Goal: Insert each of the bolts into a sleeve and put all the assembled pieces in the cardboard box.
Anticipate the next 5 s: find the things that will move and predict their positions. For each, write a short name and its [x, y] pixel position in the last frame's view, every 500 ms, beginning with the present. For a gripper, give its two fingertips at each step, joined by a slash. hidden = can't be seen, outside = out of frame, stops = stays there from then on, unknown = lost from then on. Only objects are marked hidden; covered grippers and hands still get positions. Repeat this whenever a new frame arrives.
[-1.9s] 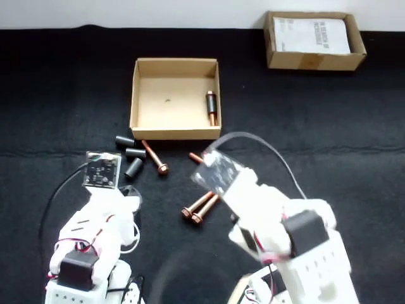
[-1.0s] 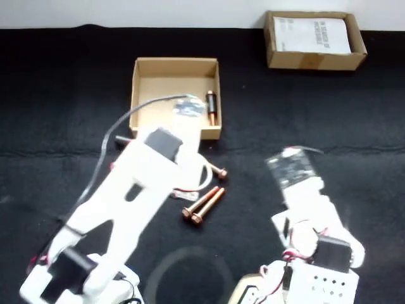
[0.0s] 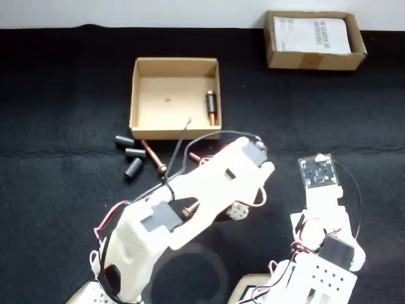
copper bolt: [200, 203] [198, 201] hidden [189, 173] [189, 173] [189, 173] [189, 173] [189, 173] [189, 177] [183, 187] [180, 189]
copper bolt: hidden hidden hidden [191, 181] [191, 181] [191, 181] [191, 181] [191, 181] [193, 197] [199, 215] [200, 219]
copper bolt: [209, 166] [209, 166] [209, 166] [209, 166] [209, 166] [209, 166] [209, 166] [209, 166] [203, 174] [193, 187] [189, 191]
left gripper: [200, 194]/[216, 206] [196, 192]/[212, 205] [174, 172]/[185, 189] [174, 151]/[191, 162] [173, 149]/[188, 160] [171, 152]/[184, 164] [170, 155]/[179, 168] [174, 158]/[180, 175] [172, 159]/[178, 175] [170, 163]/[179, 178] [169, 164]/[180, 178]
right gripper: [304, 213]/[315, 212] [304, 211]/[316, 210] [304, 211]/[316, 210] [293, 206]/[304, 204] [290, 205]/[302, 203] [290, 205]/[302, 203] [290, 205]/[302, 203] [290, 205]/[302, 203] [290, 205]/[302, 203] [289, 204]/[300, 202] [287, 204]/[298, 201]

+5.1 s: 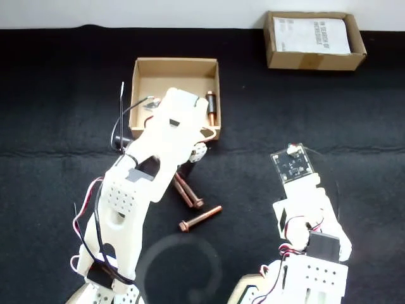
copper bolt: [180, 189] [173, 190] [174, 190] [175, 190] [175, 189] [174, 189] [173, 189] [171, 189] [168, 189] [166, 187] [165, 166]
copper bolt: [189, 191] [179, 197] stops
left gripper: [168, 164]/[180, 177] [166, 170]/[184, 181] [161, 169]/[184, 179] [155, 168]/[185, 178] [152, 167]/[186, 176] [153, 166]/[185, 175] [153, 165]/[185, 174] [156, 169]/[180, 174] [159, 172]/[176, 175] [162, 173]/[172, 175] [160, 151]/[170, 153]
right gripper: [287, 204]/[298, 201] [286, 204]/[297, 201] [286, 204]/[297, 201] [286, 204]/[297, 201] [286, 204]/[297, 201] [286, 204]/[297, 201] [286, 204]/[297, 201] [286, 204]/[297, 201] [286, 204]/[297, 201] [285, 203]/[297, 200] [272, 190]/[284, 186]

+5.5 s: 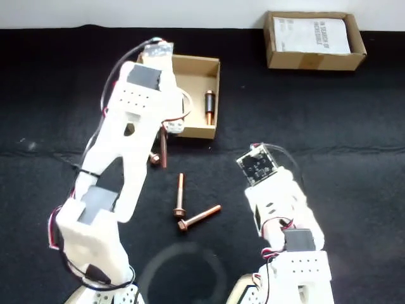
copper bolt: [163, 145] [155, 129] [140, 116] [166, 112] [209, 108] [221, 118] [229, 120] [231, 116] [232, 121] [231, 131] [230, 141]
black sleeve: hidden [247, 144] [235, 143] [232, 132] [232, 132] hidden hidden hidden hidden hidden [228, 148]
left gripper: [158, 129]/[168, 130] [150, 114]/[161, 115] [135, 112]/[146, 113] [160, 110]/[173, 111] [203, 102]/[217, 106] [215, 112]/[229, 118] [223, 114]/[237, 120] [225, 109]/[239, 116] [214, 116]/[233, 124] [184, 127]/[214, 137] [153, 138]/[195, 151]
right gripper: [259, 176]/[271, 172] [237, 141]/[253, 142] [225, 139]/[241, 139] [221, 129]/[238, 129] [221, 129]/[238, 129] [221, 130]/[238, 129] [221, 130]/[237, 129] [221, 130]/[238, 129] [220, 132]/[238, 132] [219, 137]/[237, 136] [218, 141]/[236, 141]

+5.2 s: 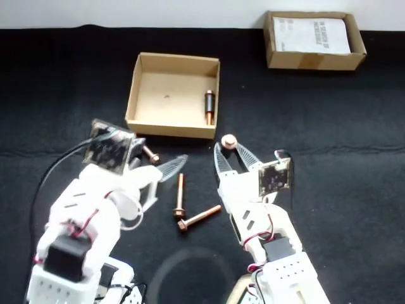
copper bolt: [229, 144] [224, 116] [220, 92] hidden hidden hidden hidden hidden [184, 109] stops
black sleeve: [228, 148] [224, 119] [220, 96] hidden hidden hidden hidden hidden [184, 108] stops
left gripper: [140, 142]/[187, 156] [105, 149]/[130, 154] [78, 156]/[86, 154] [81, 165]/[90, 164] [81, 165]/[90, 164] [81, 165]/[90, 164] [61, 179]/[70, 177] [37, 195]/[45, 194] [13, 212]/[20, 210] stops
right gripper: [218, 143]/[235, 143] [213, 116]/[231, 117] [207, 92]/[223, 92] [194, 82]/[207, 80] [186, 94]/[199, 92] [178, 106]/[192, 105] [161, 125]/[177, 125] [142, 147]/[159, 146] [123, 168]/[142, 168] stops

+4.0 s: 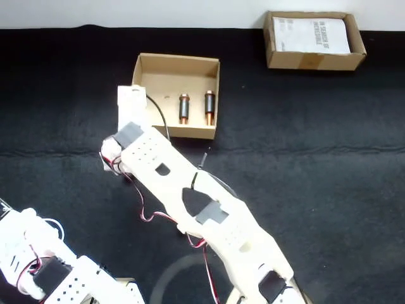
left gripper: [13, 212]/[20, 210] [13, 212]/[20, 210] [13, 212]/[20, 210] [31, 210]/[38, 208] [61, 206]/[69, 204] [87, 195]/[96, 193] [106, 179]/[115, 179] [132, 175]/[144, 176] [172, 185]/[187, 188] [186, 195]/[201, 204] [193, 205]/[209, 222]
right gripper: [123, 168]/[142, 168] [124, 168]/[140, 168] [126, 168]/[139, 167] [162, 136]/[174, 135] [220, 83]/[233, 82] [295, 49]/[309, 50] [334, 93]/[348, 95] [339, 143]/[351, 145] [312, 182]/[324, 186] [307, 192]/[319, 196] [307, 195]/[319, 199]

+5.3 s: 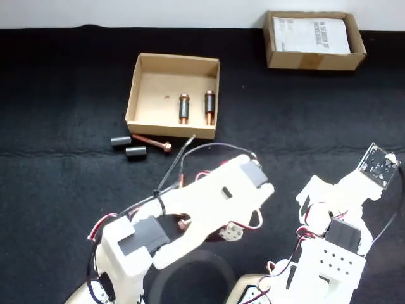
open cardboard box: [174, 96] [174, 96] [174, 96] [174, 96] [174, 96] [174, 96] [174, 96] [174, 95] [173, 90] [173, 86] [173, 86]
copper bolt: [184, 109] [184, 109] [184, 109] [184, 109] [184, 109] [184, 109] [184, 109] [183, 108] [183, 103] [182, 99] [181, 99]
copper bolt: [199, 218] [199, 218] hidden [184, 203] hidden hidden hidden hidden hidden [166, 165] [166, 165]
copper bolt: [180, 196] [180, 196] [180, 196] hidden [175, 192] hidden [174, 192] hidden hidden [170, 153] [170, 153]
black sleeve: [184, 108] [184, 108] [184, 108] [184, 108] [184, 108] [184, 108] [184, 108] [183, 107] [183, 102] [182, 98] [181, 98]
copper bolt with black sleeve: [209, 107] [209, 107] [209, 107] [209, 107] [209, 107] [209, 107] [209, 107] [209, 106] [205, 102] [203, 99] [207, 99]
left gripper: [197, 212]/[213, 233] [192, 212]/[203, 233] [185, 197]/[197, 215] [178, 189]/[192, 204] [187, 199]/[200, 219] [174, 203]/[183, 224] [176, 204]/[185, 226] [162, 195]/[169, 220] [156, 168]/[167, 187] [150, 147]/[163, 162] [140, 149]/[156, 168]
right gripper: [308, 196]/[320, 200] [308, 196]/[320, 200] [308, 196]/[320, 200] [308, 196]/[320, 200] [308, 196]/[320, 200] [308, 196]/[320, 200] [308, 196]/[320, 200] [307, 196]/[319, 200] [307, 197]/[319, 201] [304, 196]/[316, 200] [291, 191]/[303, 193]

